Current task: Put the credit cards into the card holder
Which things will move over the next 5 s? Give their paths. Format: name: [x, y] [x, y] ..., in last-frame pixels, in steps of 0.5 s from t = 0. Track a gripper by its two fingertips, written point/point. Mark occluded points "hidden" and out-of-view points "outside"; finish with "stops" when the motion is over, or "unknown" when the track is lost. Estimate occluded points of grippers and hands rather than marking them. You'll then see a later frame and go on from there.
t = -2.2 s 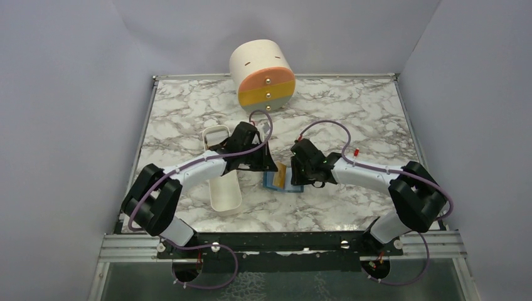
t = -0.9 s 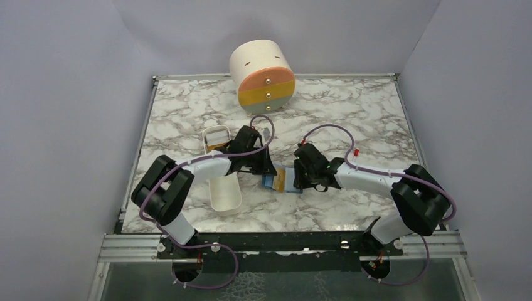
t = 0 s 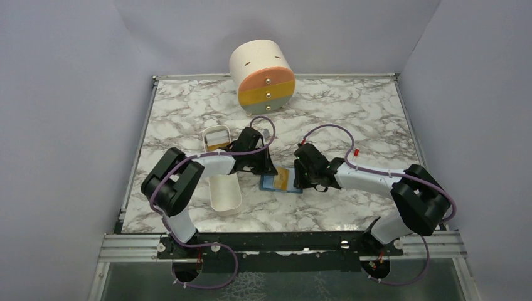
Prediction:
gold credit card: [282, 179] [283, 179] [285, 178] [288, 179] [293, 180] stops
gold credit card: [219, 147] [219, 147] [219, 147] [219, 147] [219, 147] [219, 147] [219, 148] [221, 164] stops
robot's left gripper: [276, 173]/[276, 173] [278, 173]/[278, 173] [279, 174]/[282, 173] [279, 175]/[284, 174] [287, 179]/[291, 178] [287, 177]/[293, 176] [279, 153]/[288, 154] [246, 134]/[256, 138] [229, 133]/[239, 140] [214, 134]/[222, 142] [214, 134]/[221, 144]
robot's right gripper: [295, 184]/[300, 184] [295, 184]/[300, 184] [297, 182]/[302, 182] [298, 183]/[303, 183] [299, 185]/[303, 185] [300, 183]/[304, 183] [299, 177]/[305, 177] [292, 168]/[299, 168] [286, 173]/[293, 173] [286, 177]/[293, 177] [283, 173]/[290, 173]

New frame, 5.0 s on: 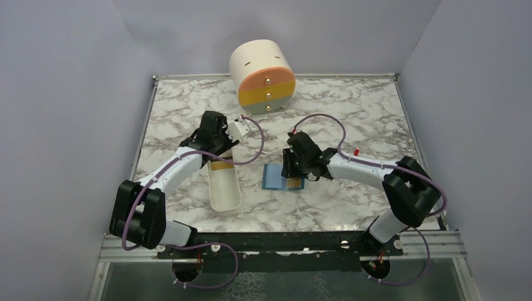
robot's left gripper: [214, 135]/[221, 144] [215, 136]/[221, 146] [216, 135]/[221, 146] [216, 135]/[220, 145] [214, 135]/[219, 146] [214, 137]/[217, 144] [215, 140]/[216, 141] [215, 138]/[215, 138] [219, 129]/[219, 129] [245, 142]/[245, 142] [258, 158]/[258, 158]
robot's right gripper: [283, 173]/[290, 173] [282, 172]/[289, 172] [282, 172]/[289, 172] [282, 172]/[289, 172] [282, 172]/[289, 171] [282, 172]/[289, 171] [282, 172]/[289, 171] [282, 168]/[289, 167] [282, 167]/[289, 166] [271, 162]/[276, 160] [270, 161]/[276, 158]

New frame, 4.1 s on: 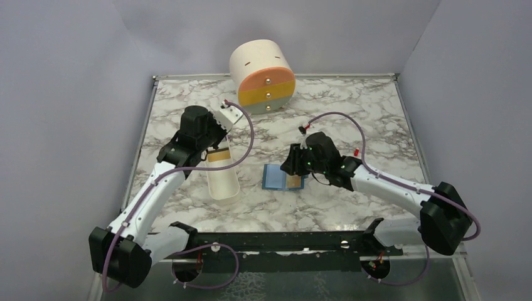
gold credit card: hidden hidden hidden [265, 163] [268, 165] [279, 164] [289, 167] [294, 173] stops
robot's left gripper: [223, 128]/[223, 128] [249, 146]/[249, 146] [259, 159]/[259, 159] [261, 161]/[261, 161] [258, 160]/[264, 163] [249, 155]/[261, 159] [258, 156]/[269, 160] [261, 164]/[268, 166] [267, 173]/[271, 174] [269, 180]/[269, 180] [269, 180]/[269, 180]
robot's right gripper: [281, 167]/[288, 166] [270, 161]/[277, 159] [270, 161]/[276, 158] [271, 162]/[273, 161] [273, 163]/[273, 163] [281, 165]/[282, 165] [292, 166]/[293, 166] [297, 170]/[298, 170] stops

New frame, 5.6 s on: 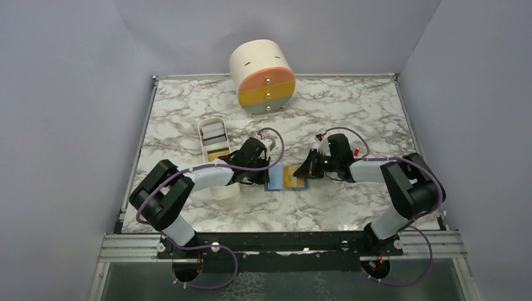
gold credit card: [290, 176] [289, 176] [288, 177] [287, 178] [284, 178] [281, 179] stops
robot's left gripper: [269, 180]/[269, 180] [269, 180]/[269, 180] [271, 182]/[271, 182] [272, 183]/[272, 183] [272, 183]/[272, 183] [272, 182]/[272, 182] [268, 174]/[274, 175] [272, 176]/[281, 177] stops
robot's right gripper: [294, 174]/[295, 175] [292, 174]/[293, 174] [289, 175]/[291, 176] [289, 176]/[295, 177] [287, 178]/[291, 179] [285, 178]/[288, 179] stops

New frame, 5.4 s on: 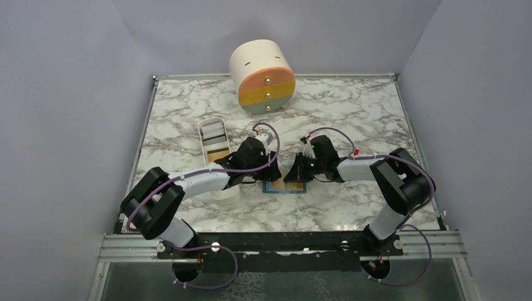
gold credit card: [278, 179] [278, 179] [278, 179] [278, 179] [281, 178] [287, 177] [294, 177] [300, 176] stops
robot's left gripper: [269, 173]/[281, 175] [273, 174]/[282, 175] [267, 172]/[278, 174] [271, 174]/[281, 175] [276, 176]/[285, 176] [281, 176]/[289, 176] [286, 175]/[295, 174] [295, 172]/[303, 171] [290, 167]/[299, 168] [259, 135]/[270, 141] [224, 121]/[235, 133]
robot's right gripper: [285, 180]/[285, 180] [285, 180]/[285, 180] [285, 180]/[285, 180] [285, 180]/[285, 180] [282, 180]/[283, 180] [288, 177]/[290, 177] [294, 177]/[297, 176] [307, 170]/[311, 169] [309, 167]/[315, 167] [303, 169]/[309, 168] [302, 169]/[307, 168]

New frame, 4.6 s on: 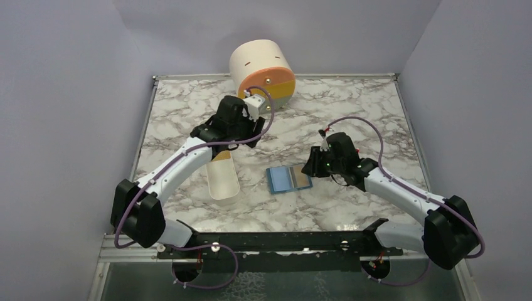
grey credit card: hidden hidden hidden hidden hidden hidden hidden hidden hidden [219, 131] [234, 127]
robot's left gripper: [248, 130]/[259, 137] [218, 121]/[229, 133] [211, 126]/[219, 139] [208, 128]/[215, 141] [207, 128]/[213, 138] [206, 130]/[210, 137] [207, 131]/[209, 136] [209, 135]/[209, 135] [209, 133]/[209, 133] [211, 124]/[211, 124] [229, 128]/[229, 128]

